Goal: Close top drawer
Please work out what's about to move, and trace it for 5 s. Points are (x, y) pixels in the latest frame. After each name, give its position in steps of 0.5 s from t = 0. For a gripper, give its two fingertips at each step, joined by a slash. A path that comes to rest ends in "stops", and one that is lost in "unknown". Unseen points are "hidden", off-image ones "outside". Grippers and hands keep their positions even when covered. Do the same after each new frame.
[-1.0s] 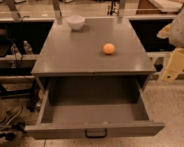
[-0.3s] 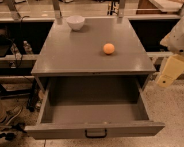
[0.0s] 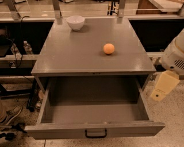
gray drawer with black handle: (94, 109) (94, 109) (94, 109) (94, 109) (94, 109) (94, 109) (94, 109) (94, 109) (94, 107) (94, 102) (94, 98)
robot gripper with yellow fingers: (154, 100)/(154, 94) (147, 114)/(147, 107) (145, 119)/(145, 113) (140, 125)/(141, 119) (140, 128)/(143, 124) (144, 130)/(149, 127) (145, 137)/(150, 134) (144, 139)/(147, 136) (139, 135)/(142, 133) (136, 129)/(140, 127) (135, 124)/(138, 123)

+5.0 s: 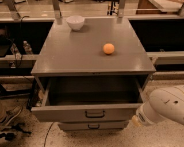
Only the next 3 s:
gray drawer with black handle: (94, 98) (94, 96) (94, 93) (93, 91) (93, 89) stops
robot gripper with yellow fingers: (135, 124)/(138, 123) (128, 119)/(131, 117) (123, 112)/(125, 111) (117, 105)/(120, 104) (112, 98)/(115, 97) (114, 100)/(117, 99) (121, 107)/(123, 105)

